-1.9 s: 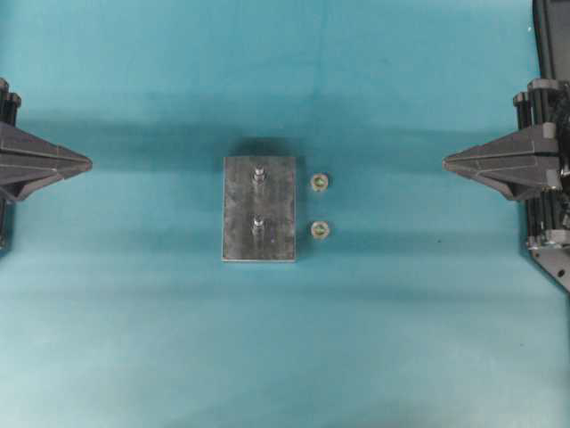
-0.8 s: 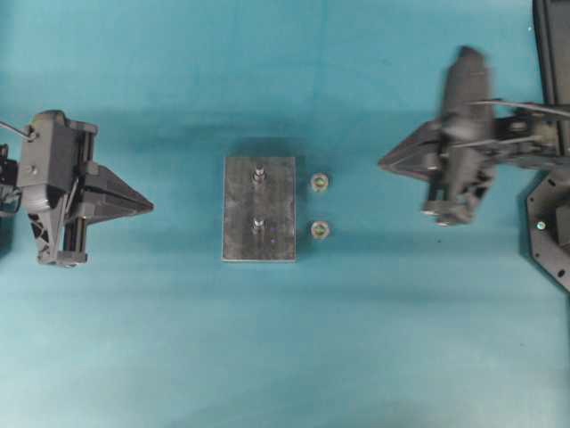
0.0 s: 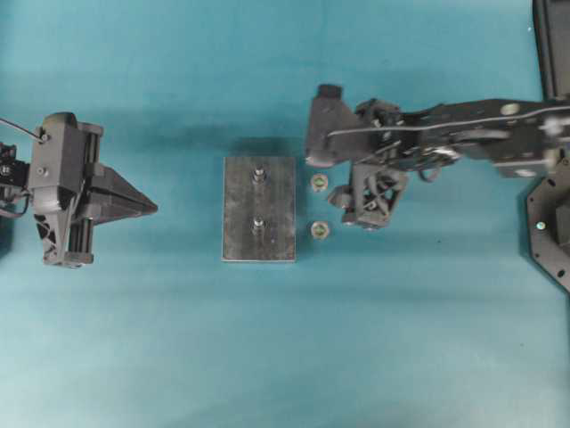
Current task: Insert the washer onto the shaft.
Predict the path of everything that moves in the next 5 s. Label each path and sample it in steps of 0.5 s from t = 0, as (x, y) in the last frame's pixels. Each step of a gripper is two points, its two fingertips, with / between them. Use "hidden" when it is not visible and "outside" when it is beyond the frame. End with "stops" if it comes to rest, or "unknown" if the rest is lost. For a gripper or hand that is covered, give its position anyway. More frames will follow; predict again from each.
silver metal washer: (320, 182) (320, 182) (320, 182) (319, 182) (311, 179) (290, 169) (270, 160) (262, 164) (260, 168) (259, 170) (259, 173)
right gripper: (332, 176)/(330, 198) (322, 175)/(320, 202) (322, 173)/(320, 198) (318, 175)/(316, 192) (308, 172)/(306, 184) (289, 162)/(287, 174) (269, 152)/(267, 164) (261, 156)/(259, 170) (258, 161)/(256, 174) (258, 163)/(256, 176) (259, 165)/(257, 179)

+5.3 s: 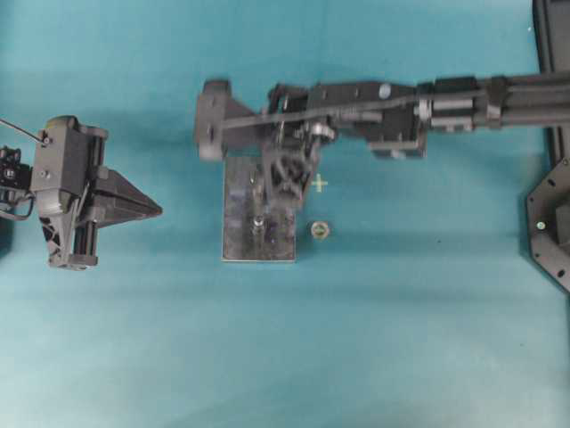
silver metal washer: (320, 230) (320, 230) (320, 230) (320, 230) (320, 230) (320, 230) (319, 231) (310, 219) (275, 215) (261, 218) hidden
right gripper: (259, 167)/(257, 181) (261, 168)/(259, 184) (292, 172)/(288, 194) (316, 205)/(313, 231) (321, 218)/(317, 246) (320, 220)/(316, 246) (318, 224)/(315, 239) (309, 212)/(307, 225) (274, 208)/(272, 221) (260, 211)/(258, 225) (258, 213)/(256, 227)

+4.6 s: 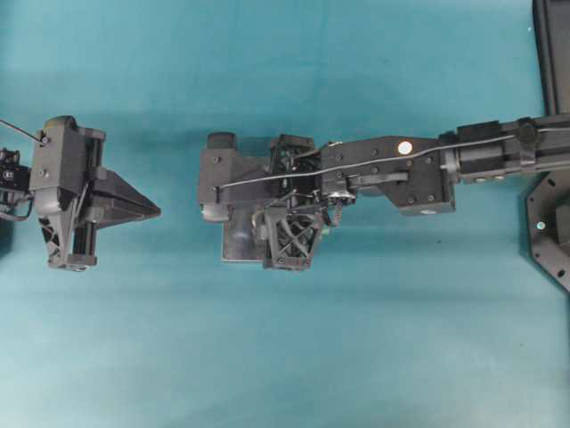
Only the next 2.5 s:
right gripper: (258, 212)/(256, 226) (258, 214)/(256, 228) (258, 215)/(256, 229) (260, 215)/(257, 231) (267, 209)/(265, 228) (275, 202)/(272, 226)

